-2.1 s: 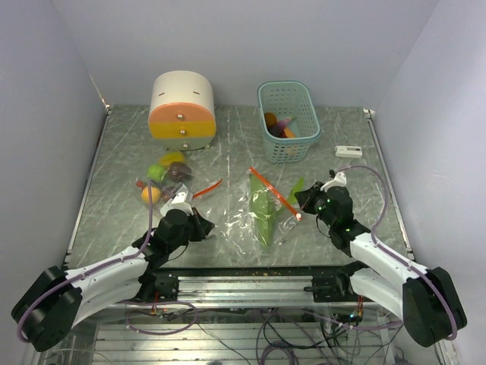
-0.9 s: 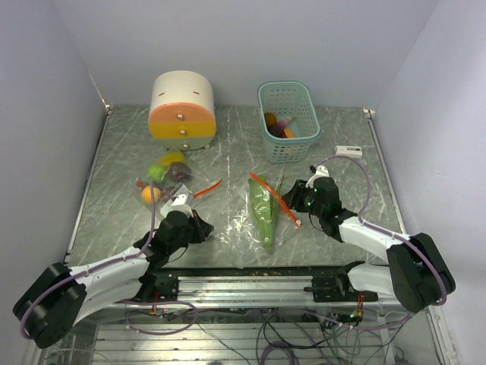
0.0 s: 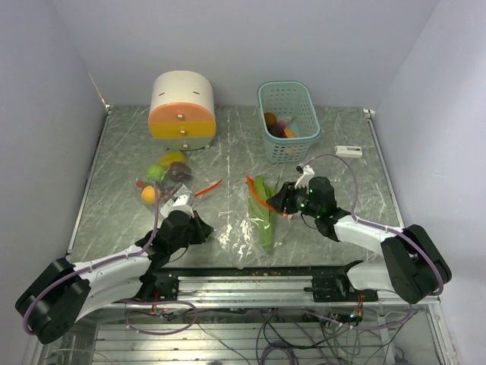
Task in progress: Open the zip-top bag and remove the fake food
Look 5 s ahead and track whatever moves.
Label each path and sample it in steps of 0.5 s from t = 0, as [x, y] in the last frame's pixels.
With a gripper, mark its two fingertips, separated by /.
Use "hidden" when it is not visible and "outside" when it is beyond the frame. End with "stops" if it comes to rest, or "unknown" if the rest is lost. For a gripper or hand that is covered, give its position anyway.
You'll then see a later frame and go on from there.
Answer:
green leafy toy vegetable: [264, 211] [263, 211] [263, 207] [277, 181] [291, 149] [300, 141] [305, 146] [299, 112] [285, 121] [280, 125] [280, 125]
clear zip-top bag with orange zipper: [250, 224] [249, 225] [249, 224] [251, 219] [251, 220] [252, 222] [252, 222] [252, 222] [252, 222] [256, 223] [265, 223]
robot's left gripper: [212, 229]/[212, 229] [212, 228]/[212, 228] [211, 228]/[211, 228] [212, 228]/[212, 228] [210, 230]/[210, 230] [210, 231]/[210, 231] [210, 232]/[210, 232] [211, 232]/[211, 232] [212, 232]/[212, 232] [215, 232]/[215, 232] [227, 230]/[227, 230]
robot's right gripper: [267, 201]/[274, 200] [250, 205]/[266, 201] [263, 201]/[266, 201] [281, 176]/[283, 176] [296, 143]/[298, 143] [307, 131]/[309, 132] [311, 147]/[313, 148] [305, 104]/[307, 105] [288, 100]/[304, 103] [296, 137]/[315, 136] [264, 210]/[281, 205]

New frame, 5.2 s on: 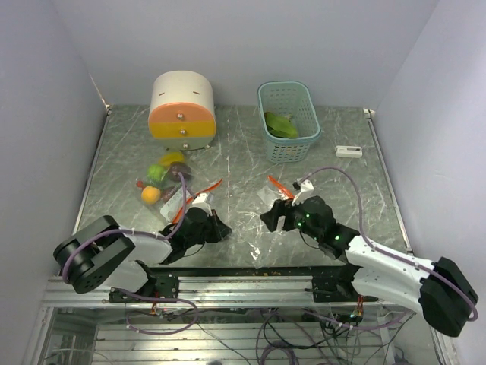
clear zip-top bag with orange zipper: [268, 223] [270, 221] [273, 219] [282, 215] [299, 211] [335, 209] stops
robot's left gripper: [231, 230]/[231, 230] [226, 222]/[232, 222] [211, 222]/[223, 222] [199, 222]/[213, 221] [197, 224]/[210, 223] [197, 225]/[211, 224] [188, 227]/[208, 223] [171, 226]/[188, 215] [160, 232]/[172, 218] stops
robot's right gripper: [261, 215]/[280, 210] [254, 223]/[270, 220] [255, 215]/[266, 213] [231, 233]/[246, 226] [266, 214]/[268, 213] [310, 190]/[312, 190] [292, 185]/[312, 187] [236, 205]/[255, 201] [233, 209]/[252, 204] [238, 209]/[256, 205] [240, 209]/[259, 205]

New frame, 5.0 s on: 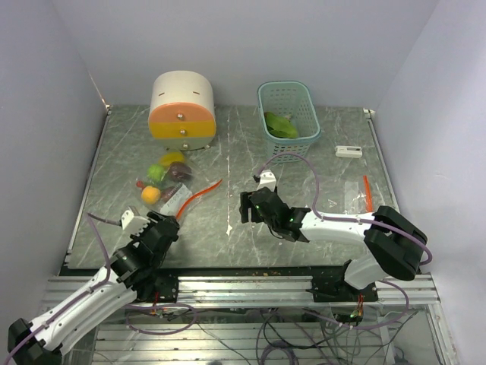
zip-top bag of toy fruit: [175, 184] [177, 184] [179, 183] [181, 183] [190, 185] [200, 188] [209, 191] [225, 188] [243, 186] [265, 186] [264, 187]
robot's left gripper: [163, 229]/[173, 217] [161, 228]/[170, 216] [172, 216]/[172, 216] [182, 212]/[182, 212] [204, 211]/[204, 211] [218, 210]/[218, 210] [217, 210]/[217, 210] [202, 210]/[213, 207] [206, 197]/[219, 199] [227, 196]/[241, 206] [237, 196]/[249, 207]
robot's right gripper: [240, 209]/[259, 205] [244, 211]/[262, 207] [245, 211]/[263, 207] [241, 211]/[257, 208] [242, 207]/[254, 208] [222, 194]/[235, 195] [229, 201]/[230, 201] [236, 200]/[237, 200] [253, 175]/[254, 175] [264, 166]/[265, 166] [266, 170]/[267, 171]

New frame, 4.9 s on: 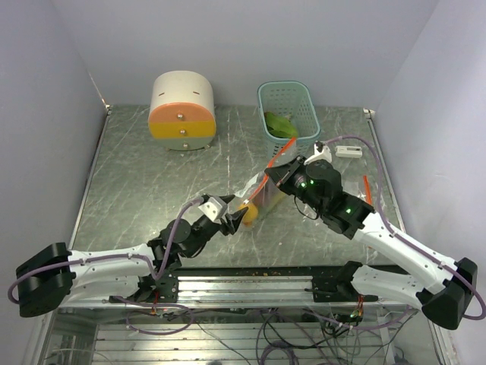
zip-top bag of toy fruit: [264, 187] [258, 188] [259, 192] [256, 190] [254, 190] [251, 199] [246, 206] [248, 205] [248, 206] [248, 212] [248, 214]
robot's left gripper: [235, 195]/[248, 207] [243, 195]/[252, 204] [245, 195]/[255, 205] [240, 199]/[254, 212] [244, 206]/[252, 214] [237, 207]/[237, 207] [227, 208]/[227, 208] [234, 215]/[234, 215] [232, 217]/[232, 217] stops
robot's right gripper: [267, 170]/[268, 170] [261, 175]/[261, 176] [258, 178]/[259, 178] [257, 176]/[257, 176] [254, 172]/[255, 173] [254, 176]/[255, 177] [264, 192]/[271, 191] [259, 208]/[268, 197] [276, 207]/[286, 195] [243, 218]/[247, 199] [235, 221]/[233, 208]

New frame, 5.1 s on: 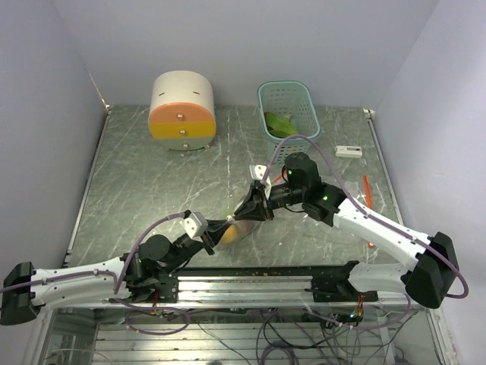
zip-top bag of toy fruit: [248, 214] [244, 216] [240, 217] [241, 220] [242, 226] stops
robot's left gripper: [232, 220]/[232, 220] [226, 214]/[232, 221] [221, 211]/[230, 220] [219, 207]/[234, 224] [229, 206]/[241, 225] [238, 211]/[243, 223] [240, 218]/[240, 218] stops
robot's right gripper: [235, 218]/[234, 215] [231, 209]/[232, 208] [230, 204]/[231, 203] [233, 214]/[233, 213] [238, 221]/[238, 220] [236, 220]/[237, 219] [234, 219]/[234, 217] [230, 217]/[231, 211] [229, 216]/[231, 206] [228, 211]/[228, 207] [229, 209]/[229, 208]

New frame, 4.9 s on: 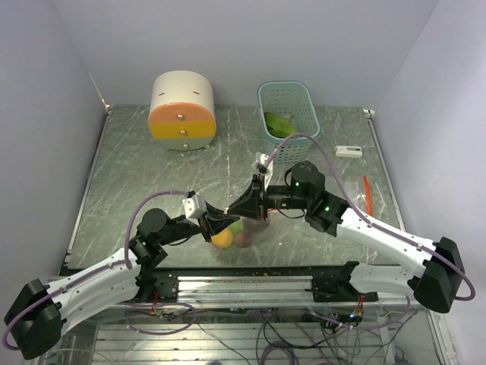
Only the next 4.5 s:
zip-top bag of toy fruit: [241, 227] [240, 226] [233, 220] [220, 211] [218, 210] [215, 210] stops
robot's left gripper: [239, 217]/[239, 217] [234, 214]/[234, 214] [218, 203]/[218, 203] [190, 188]/[190, 188] [197, 189]/[197, 189] [197, 190]/[197, 190] [200, 193]/[200, 193] stops
robot's right gripper: [228, 210]/[228, 208] [235, 209]/[235, 207] [257, 202]/[258, 201] [286, 195]/[287, 195] [255, 201]/[266, 195] [244, 200]/[252, 194] [246, 189]/[252, 177] [243, 203]/[243, 189] [249, 193]/[249, 182] [243, 192]/[243, 183]

